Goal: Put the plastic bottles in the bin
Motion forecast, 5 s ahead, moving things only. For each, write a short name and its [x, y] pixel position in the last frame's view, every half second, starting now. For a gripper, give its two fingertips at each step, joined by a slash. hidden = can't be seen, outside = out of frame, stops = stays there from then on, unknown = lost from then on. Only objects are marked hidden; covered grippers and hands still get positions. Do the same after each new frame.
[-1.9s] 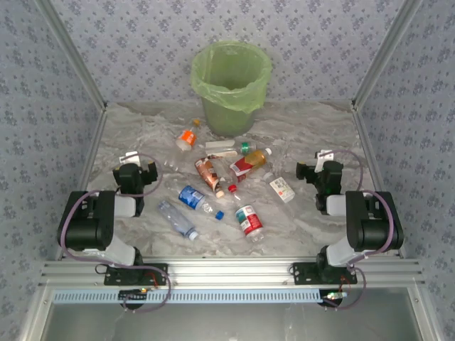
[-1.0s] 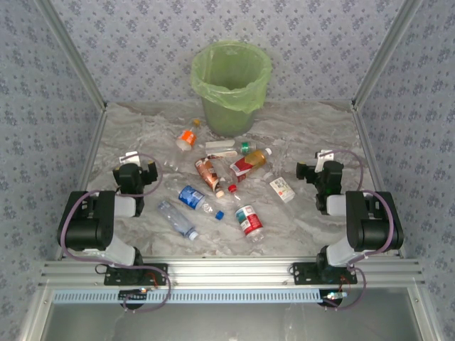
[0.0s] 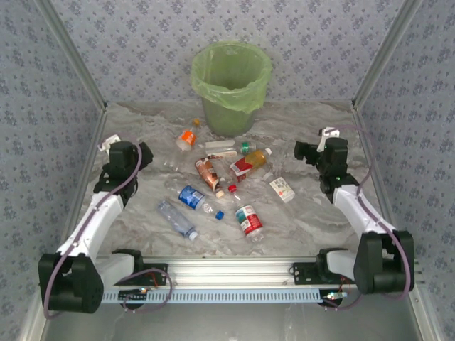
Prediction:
clear bluish bottle with white cap: [177, 219] [177, 219] [177, 219] [176, 221] [174, 222] [171, 220] [167, 213] [167, 180] [182, 121] [197, 73] [209, 59]
robot's left gripper: [117, 163]/[140, 148] [138, 195]/[160, 179] [155, 222]/[175, 204] [166, 225]/[180, 210] [165, 226]/[178, 217] [166, 220]/[176, 213] [163, 212]/[172, 206] [158, 183]/[167, 177] [179, 115]/[189, 111] [192, 58]/[202, 56] [203, 48]/[213, 46]
robot's right gripper: [301, 143]/[326, 146] [307, 155]/[330, 162] [307, 156]/[330, 164] [306, 159]/[329, 167] [297, 161]/[320, 167] [286, 162]/[309, 164] [287, 157]/[311, 160] [288, 155]/[312, 159] [290, 152]/[313, 157] stops

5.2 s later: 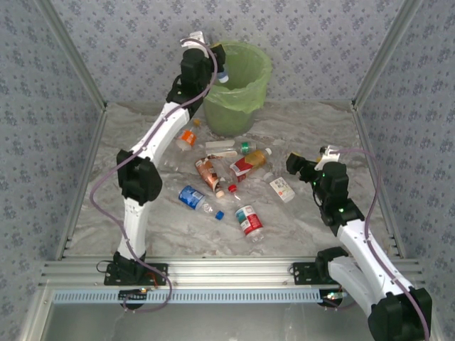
clear bluish bottle with white cap: [214, 58] [218, 72] [215, 77] hidden hidden hidden hidden hidden hidden hidden hidden
clear bottle with white label: [284, 193] [284, 193] [284, 193] [284, 193] [284, 193] [284, 193] [284, 193] [283, 193] [284, 194] [289, 191] [295, 187]
robot's left gripper: [208, 49]/[217, 46] [211, 68]/[223, 64] [209, 71]/[224, 66] [203, 60]/[223, 49] [206, 63]/[226, 53] [201, 69]/[223, 63] [171, 90]/[195, 84] [151, 129]/[172, 116] [145, 149]/[166, 135] [146, 150]/[166, 136] [150, 153]/[170, 139]
robot's right gripper: [293, 154]/[316, 159] [294, 159]/[317, 164] [287, 169]/[311, 173] [276, 182]/[299, 181] [271, 189]/[294, 185] [271, 195]/[293, 189] [268, 194]/[289, 187] [266, 194]/[286, 187] [267, 194]/[283, 188] [276, 187]/[292, 185] [285, 180]/[302, 182]

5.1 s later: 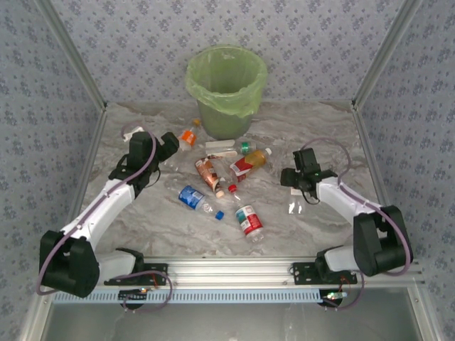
clear bottle with white label: [296, 186] [288, 161] [280, 136] [272, 112] [266, 92] [260, 73] [255, 54] [248, 65] [241, 75] [236, 84] hidden
robot's left gripper: [151, 153]/[171, 139] [153, 153]/[172, 138] [147, 151]/[166, 136] [141, 157]/[159, 141] [139, 157]/[158, 142] [138, 158]/[157, 143] [139, 159]/[158, 144] [139, 162]/[158, 148] [141, 163]/[160, 149] stops
robot's right gripper: [286, 177]/[303, 180] [285, 162]/[301, 165] [272, 131]/[288, 134] [260, 99]/[275, 100] [255, 72]/[270, 74] [247, 57]/[261, 60] [247, 38]/[261, 41] [232, 49]/[246, 48] [223, 67]/[237, 63] [222, 82]/[239, 75] [230, 88]/[253, 78]

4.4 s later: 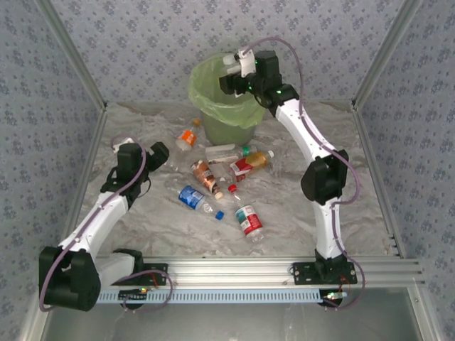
bottle with blue label and blue cap: [194, 199] [194, 199] [194, 199] [194, 199] [194, 199] [196, 198] [191, 205] [187, 208] [188, 205] [188, 198] [187, 190]
robot's left gripper: [142, 162]/[161, 148] [143, 162]/[162, 148] [145, 164]/[163, 149] [149, 177]/[167, 162] [166, 202]/[183, 184] [175, 206]/[192, 189] [177, 208]/[193, 194] [177, 208]/[190, 199] [181, 201]/[192, 195] [181, 193]/[192, 188] [182, 184]/[193, 179]
robot's right gripper: [221, 79]/[237, 72] [227, 86]/[250, 76] [244, 103]/[268, 94] [260, 129]/[284, 123] [277, 145]/[300, 147] [286, 142]/[308, 147] [287, 142]/[309, 148] [286, 144]/[309, 149] [285, 145]/[307, 151] [283, 144]/[305, 150] [279, 143]/[301, 148]

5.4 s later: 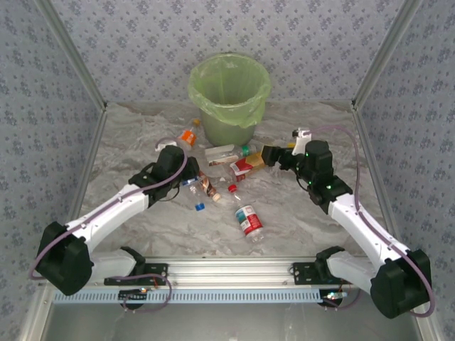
bottle with blue label and blue cap: [188, 175] [168, 154] [166, 125] [170, 90] [194, 71] [217, 66] [230, 71] [230, 80] [227, 98] [226, 102] [226, 102]
robot's left gripper: [181, 167]/[193, 163] [160, 145]/[172, 139] [153, 114]/[166, 108] [159, 79]/[171, 73] [186, 53]/[198, 48] [210, 50]/[222, 46] [226, 54]/[238, 53] [224, 64]/[241, 63] [222, 63]/[245, 62] [218, 55]/[241, 53] [207, 72]/[231, 69]
robot's right gripper: [265, 146]/[287, 146] [255, 150]/[277, 144] [254, 151]/[276, 145] [256, 150]/[280, 144] [260, 150]/[284, 144] [263, 153]/[287, 147] [264, 154]/[289, 149] [265, 154]/[289, 149] [264, 155]/[289, 149] [263, 160]/[287, 156] [256, 169]/[279, 165]

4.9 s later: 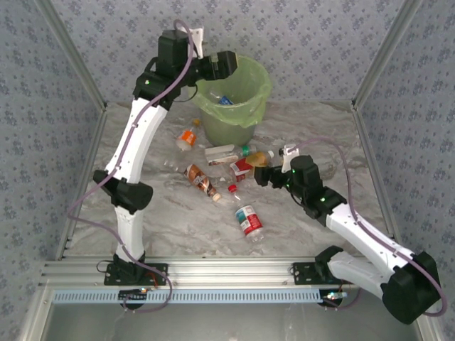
bottle with red label and red cap: [247, 215] [247, 215] [247, 215] [247, 215] [247, 215] [248, 214] [253, 210] [257, 196] [257, 166] [257, 128] [257, 90]
robot's left gripper: [209, 62]/[233, 59] [179, 92]/[204, 89] [149, 120]/[172, 109] [126, 141]/[147, 126] [125, 150]/[146, 134] [126, 151]/[147, 135] [125, 153]/[145, 137] [126, 153]/[146, 136] [127, 153]/[148, 137] [123, 154]/[144, 138] [122, 155]/[144, 139]
robot's right gripper: [258, 167]/[281, 163] [250, 181]/[273, 176] [237, 207]/[261, 198] [228, 212]/[251, 201] [231, 217]/[253, 208] [236, 215]/[253, 209] [244, 209]/[257, 206] [247, 196]/[259, 194] [253, 165]/[265, 165] [259, 126]/[270, 127] [249, 81]/[259, 82]

